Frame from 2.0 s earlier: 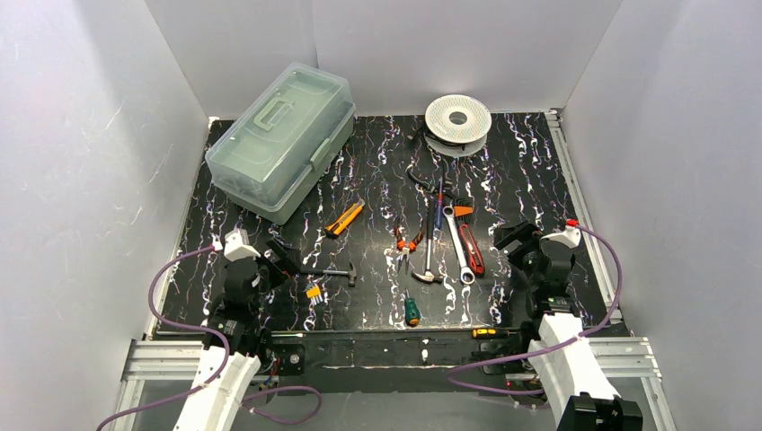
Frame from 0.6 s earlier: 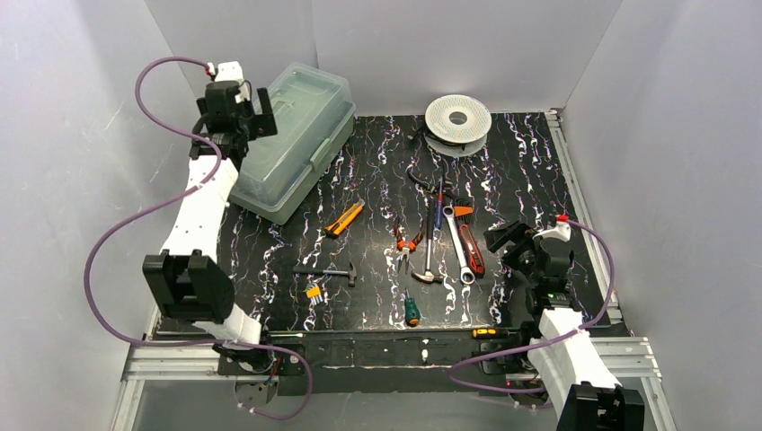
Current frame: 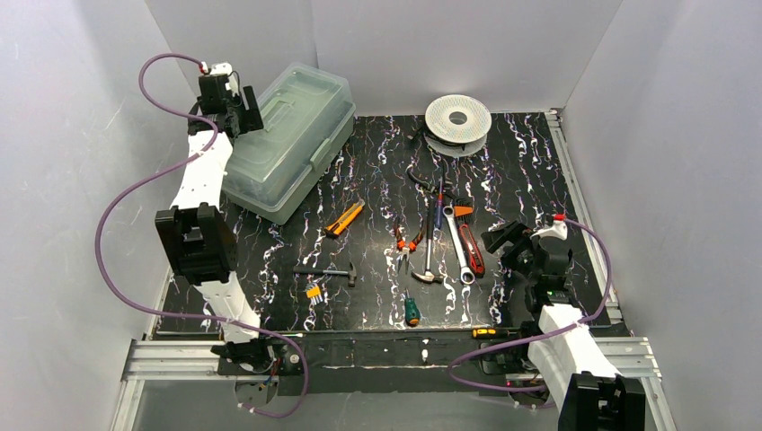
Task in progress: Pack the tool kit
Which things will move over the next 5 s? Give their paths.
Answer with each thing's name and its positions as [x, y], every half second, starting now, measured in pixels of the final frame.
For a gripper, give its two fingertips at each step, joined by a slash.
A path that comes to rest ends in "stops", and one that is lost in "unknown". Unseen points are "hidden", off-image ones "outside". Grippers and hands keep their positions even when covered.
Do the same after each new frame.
translucent green toolbox: [281, 143] [282, 145] [283, 145] [284, 145] [285, 145] [285, 146] [286, 152] [287, 158] [295, 168] [304, 178] [304, 180]
robot's left gripper: [230, 126]/[255, 121] [226, 133]/[249, 125] [232, 145]/[253, 138] [233, 150]/[261, 143] [232, 134]/[260, 126] [243, 108]/[270, 101] [257, 107]/[268, 103] [264, 126]/[274, 124] [275, 137]/[290, 134] [269, 149]/[296, 140] [268, 164]/[295, 154]
robot's right gripper: [486, 232]/[506, 246] [484, 232]/[504, 245] [484, 227]/[504, 240] [481, 230]/[501, 243] [480, 231]/[498, 244] [477, 232]/[494, 245] [477, 230]/[493, 241] [435, 215]/[453, 220] [374, 178]/[385, 189] [350, 177]/[357, 189] [350, 173]/[351, 186]

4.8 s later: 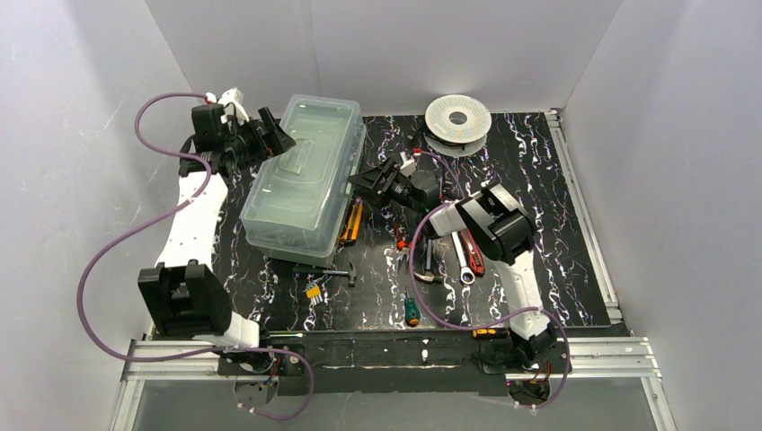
robot's left gripper: [268, 152]/[295, 142] [268, 164]/[295, 153] [270, 162]/[295, 153] [271, 162]/[296, 152] [275, 163]/[300, 154] [275, 165]/[300, 156] [275, 166]/[300, 156] [273, 165]/[299, 155] [265, 163]/[291, 153] [264, 164]/[291, 154] [266, 144]/[296, 144]
robot's right gripper: [350, 177]/[355, 190] [350, 173]/[351, 186] [350, 175]/[353, 187] [352, 178]/[361, 190] [359, 176]/[367, 189] [369, 194]/[373, 205] [362, 200]/[362, 200] [360, 198]/[360, 198] [345, 191]/[345, 191] [368, 195]/[369, 197] [391, 178]/[399, 184]

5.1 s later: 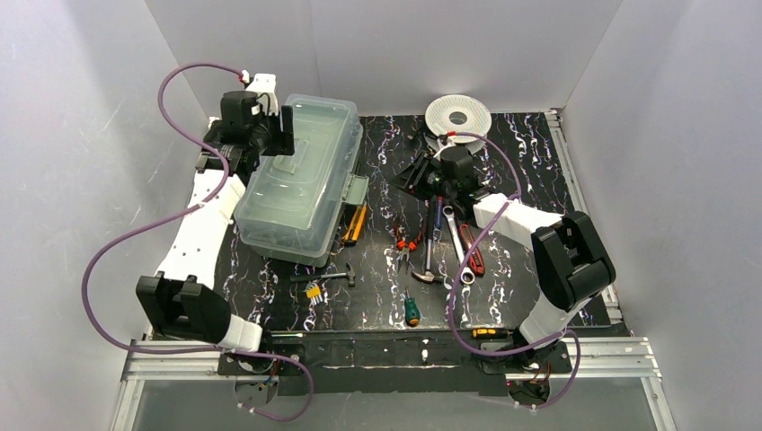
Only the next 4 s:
robot's left gripper: [268, 136]/[291, 138] [264, 146]/[292, 151] [262, 148]/[281, 154] [264, 146]/[269, 149] [241, 127]/[253, 132] [235, 138]/[268, 141] [219, 160]/[245, 144] [245, 183]/[253, 160] [284, 188]/[293, 170]
robot's right gripper: [391, 179]/[399, 184] [391, 179]/[398, 184] [393, 177]/[400, 182] [390, 173]/[396, 178] [394, 173]/[399, 178] [392, 170]/[405, 182] [342, 148]/[361, 162] [311, 143]/[330, 155] [320, 135]/[339, 148]

